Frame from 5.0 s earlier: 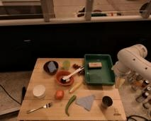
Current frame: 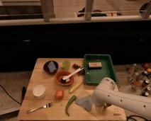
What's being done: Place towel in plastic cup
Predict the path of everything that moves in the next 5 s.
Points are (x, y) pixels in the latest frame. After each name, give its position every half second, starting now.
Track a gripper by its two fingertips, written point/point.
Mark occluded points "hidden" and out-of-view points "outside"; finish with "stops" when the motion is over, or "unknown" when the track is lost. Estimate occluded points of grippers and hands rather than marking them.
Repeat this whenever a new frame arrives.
gray triangular towel: (86, 102) (86, 102) (86, 102) (86, 102) (86, 102) (86, 102) (86, 102) (87, 101) (87, 100) (88, 98) (88, 96)
robot's right gripper: (99, 115)/(90, 97) (97, 115)/(87, 98) (95, 115)/(85, 98) (94, 115)/(84, 98) (94, 115)/(84, 99) (93, 115)/(83, 99) (93, 114)/(84, 97) (91, 111)/(85, 99) (88, 106)/(87, 103) (87, 103)/(87, 102) (89, 99)/(89, 98)

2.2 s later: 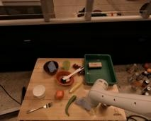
gray triangular towel: (86, 102) (86, 102) (86, 101) (87, 101) (88, 99) (88, 97) (88, 95) (86, 92) (85, 90) (84, 87) (82, 85)
robot's right gripper: (93, 115)/(83, 99) (93, 115)/(84, 98) (92, 113)/(84, 97) (89, 109)/(85, 100) (87, 104)/(87, 103) (88, 101)/(87, 100) (89, 97)/(89, 96) (90, 90)/(89, 89) (88, 86)/(88, 85) (87, 83)/(86, 82) (85, 80)/(85, 79)

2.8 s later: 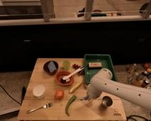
gray triangular towel: (88, 96) (87, 93) (86, 91) (84, 88) (83, 86) (81, 83) (80, 80) (79, 78) (77, 75) (76, 73) (74, 70)
robot's right gripper: (89, 99)/(89, 98) (90, 92)/(89, 91) (88, 88)/(88, 87) (88, 84)/(87, 83) (87, 81)/(86, 81) (84, 79)/(83, 78) (81, 77)/(81, 76) (78, 75)/(78, 74) (77, 74)/(76, 73) (76, 72)/(75, 72) (75, 71)/(75, 71)

